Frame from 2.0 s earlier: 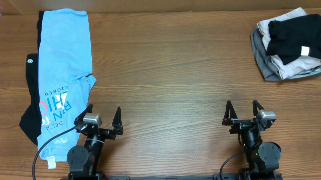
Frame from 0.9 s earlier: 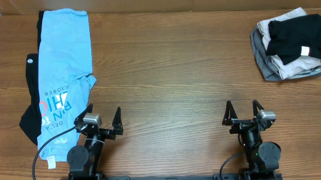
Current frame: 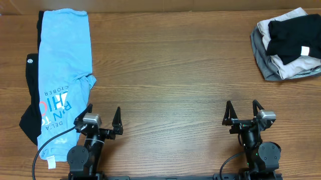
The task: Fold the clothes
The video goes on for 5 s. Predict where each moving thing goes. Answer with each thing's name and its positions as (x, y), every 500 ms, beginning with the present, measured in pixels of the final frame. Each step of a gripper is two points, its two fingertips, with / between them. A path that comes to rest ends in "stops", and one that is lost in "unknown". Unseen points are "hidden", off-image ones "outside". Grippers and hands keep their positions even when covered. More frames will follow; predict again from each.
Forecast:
light blue printed T-shirt: (63, 82) (63, 82) (63, 82) (63, 82) (63, 82) (63, 82) (63, 82) (63, 82) (63, 81) (70, 79) (98, 73)
robot's left gripper: (92, 105)/(118, 108) (90, 105)/(116, 107) (91, 103)/(117, 106) (89, 100)/(117, 106) (91, 87)/(119, 91) (98, 81)/(122, 83) (81, 84)/(101, 82) (81, 84)/(91, 83) (88, 86)/(89, 86) (96, 72)/(96, 72) (147, 55)/(147, 55)
robot's right gripper: (229, 101)/(253, 101) (229, 101)/(253, 101) (225, 102)/(250, 97) (225, 101)/(251, 93) (216, 91)/(239, 86) (203, 89)/(221, 88) (200, 90)/(218, 89) (201, 90)/(217, 89) (203, 91)/(218, 91) stops

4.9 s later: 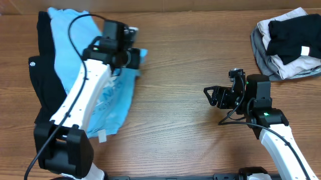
light blue printed T-shirt: (94, 73) (115, 72) (135, 72) (151, 71) (151, 71) (151, 71) (151, 71) (161, 70) (187, 74) stops
robot's left gripper: (137, 57)/(137, 57) (178, 39)/(178, 39) (185, 37)/(206, 49) (107, 39)/(131, 39) (82, 41)/(106, 38) (88, 47)/(112, 44) (94, 50)/(117, 48) (94, 51)/(116, 48) (100, 53)/(123, 52) (106, 60)/(128, 61) (106, 54)/(128, 58)
robot's right gripper: (205, 90)/(218, 91) (205, 92)/(218, 93) (204, 92)/(219, 93) (187, 101)/(203, 101) (172, 104)/(188, 101) (172, 105)/(188, 101) (173, 104)/(189, 101) (198, 101)/(215, 105) (238, 92)/(251, 103) (229, 82)/(244, 94) (209, 83)/(229, 92)

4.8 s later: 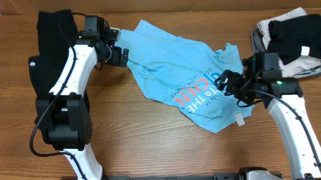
light blue printed T-shirt: (188, 75) (188, 75) (188, 75) (188, 75) (189, 75) (189, 75) (184, 79) (177, 83) (175, 82) stops
robot's left gripper: (106, 56)/(128, 59) (109, 63)/(129, 66) (110, 66)/(130, 70) (112, 56)/(129, 60) (132, 56)/(136, 58) (138, 58)/(138, 58) (120, 77)/(120, 77) (110, 90)/(110, 90) (119, 62)/(120, 62) (113, 54)/(122, 54) (112, 50)/(123, 51)
robot's right gripper: (215, 83)/(233, 92) (206, 83)/(227, 92) (205, 87)/(227, 98) (205, 88)/(226, 98) (205, 87)/(226, 97) (205, 87)/(226, 97) (205, 87)/(226, 97) (205, 87)/(226, 97) (203, 92)/(225, 102) (200, 114)/(222, 124) (209, 115)/(214, 118)

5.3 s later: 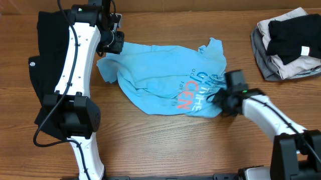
light blue printed T-shirt: (171, 80) (172, 71) stops
robot's left gripper: (113, 50)/(121, 50) (110, 51)/(123, 53) (113, 72)/(122, 73) (119, 90)/(123, 90) (115, 91)/(124, 91) (118, 89)/(118, 89) (112, 76)/(115, 76) (114, 58)/(116, 58) (112, 83)/(120, 84) (115, 90)/(125, 92) (127, 88)/(136, 92)
robot's right gripper: (218, 105)/(218, 105) (240, 64)/(245, 68) (221, 67)/(238, 78) (220, 69)/(236, 80) (221, 70)/(238, 81) (221, 70)/(238, 82) (221, 73)/(238, 84) stops

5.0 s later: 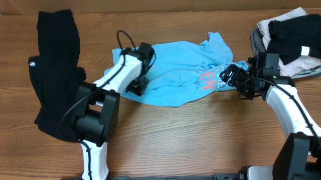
robot's left gripper: (127, 88)/(136, 92) (131, 85)/(140, 91) (137, 84)/(145, 90) (135, 89)/(142, 95) (123, 83)/(131, 87) (125, 90)/(135, 93) (133, 92)/(137, 93) (137, 99)/(137, 99) (142, 77)/(155, 80) (134, 87)/(144, 90) (125, 103)/(135, 106)

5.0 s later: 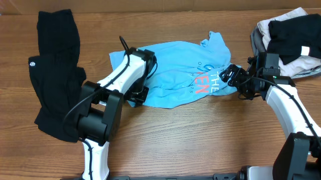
light blue printed T-shirt: (173, 73) (173, 73) (173, 73) (180, 71) (184, 71) (176, 76) stops
robot's left gripper: (125, 103)/(135, 106) (128, 99)/(138, 103) (135, 102)/(136, 102) (137, 96)/(137, 96) (131, 69)/(134, 69) (129, 75)/(135, 77) (128, 102)/(145, 108) (126, 110)/(138, 115) (128, 106)/(138, 111) (127, 107)/(136, 111) (130, 108)/(132, 108)
robot's right gripper: (220, 75)/(238, 87) (220, 75)/(238, 87) (220, 75)/(238, 87) (220, 79)/(236, 91) (226, 75)/(246, 86) (226, 77)/(246, 89) (225, 77)/(245, 88) (225, 77)/(245, 87) (225, 77)/(246, 88) (226, 79)/(247, 89) (226, 80)/(247, 91)

